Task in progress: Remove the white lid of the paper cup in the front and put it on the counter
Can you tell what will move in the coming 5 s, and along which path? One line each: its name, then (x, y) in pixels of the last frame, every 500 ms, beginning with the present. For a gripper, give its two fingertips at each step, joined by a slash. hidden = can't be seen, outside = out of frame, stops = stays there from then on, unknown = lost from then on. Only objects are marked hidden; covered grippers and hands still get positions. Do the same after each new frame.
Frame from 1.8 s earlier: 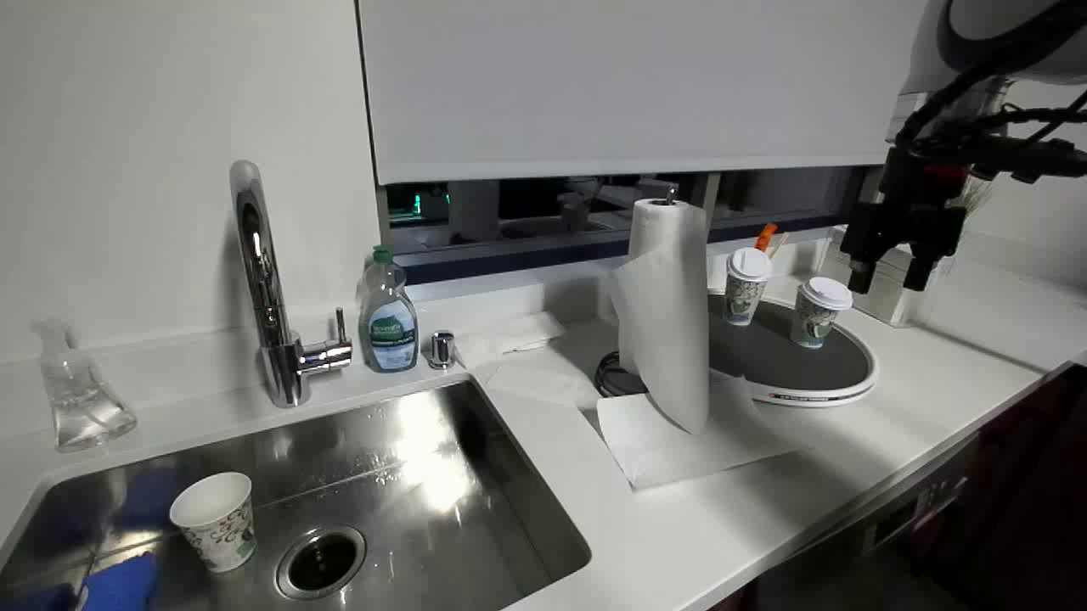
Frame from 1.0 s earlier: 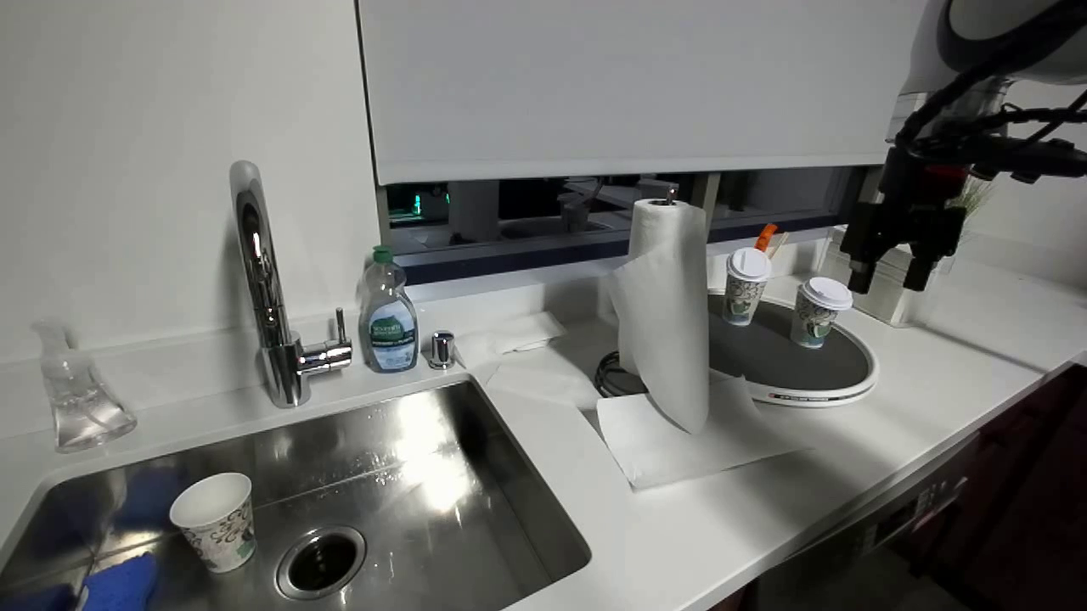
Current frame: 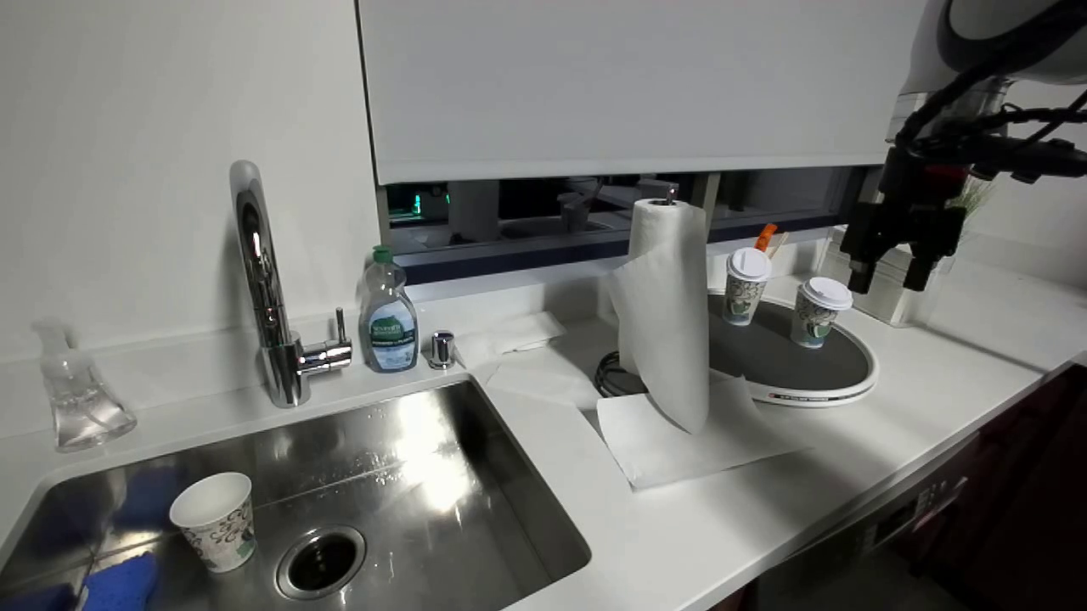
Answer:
gripper: (910, 289)/(859, 292) (896, 269)/(838, 273) (923, 229)/(868, 253) (916, 234)/(865, 260) (895, 251)/(856, 273) (846, 255)/(817, 277) (815, 287)/(800, 312) (830, 282)/(815, 307) stops

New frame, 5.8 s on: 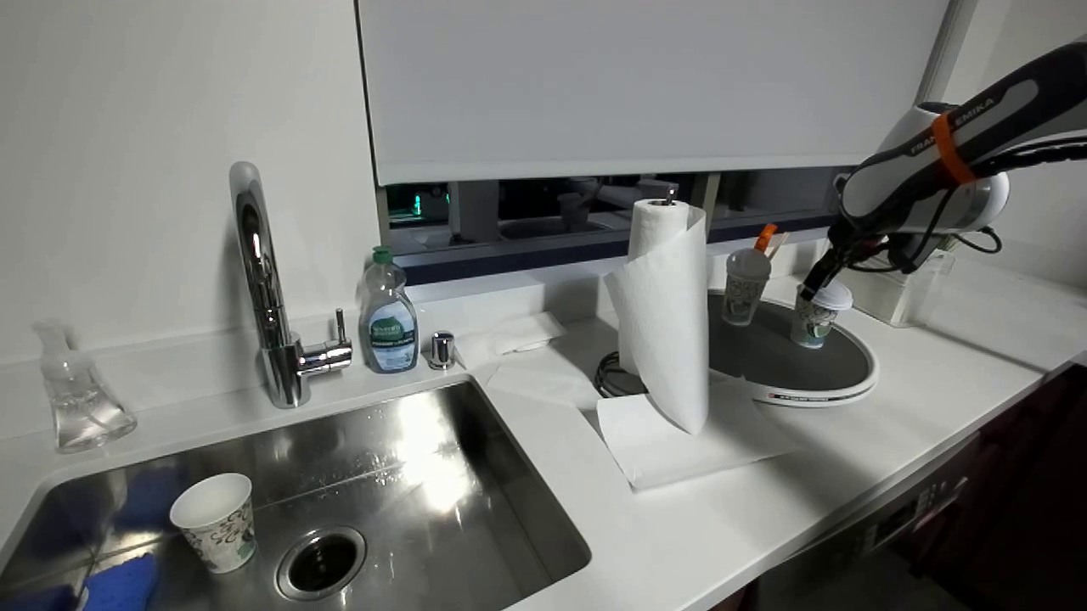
white plastic cup lid: (827, 292) (824, 293) (819, 292) (817, 277) (820, 303) (830, 360) (838, 382) (831, 390) (846, 419) (851, 430) (851, 431)
gripper: (820, 285)/(806, 298) (816, 290)/(804, 300) (810, 299)/(807, 301) (811, 278)/(810, 280) (778, 272)/(777, 273) (819, 353)/(819, 354) (836, 387)/(835, 387) (822, 389)/(820, 390) (833, 395)/(809, 398) (864, 310)/(823, 313) (869, 300)/(828, 303)

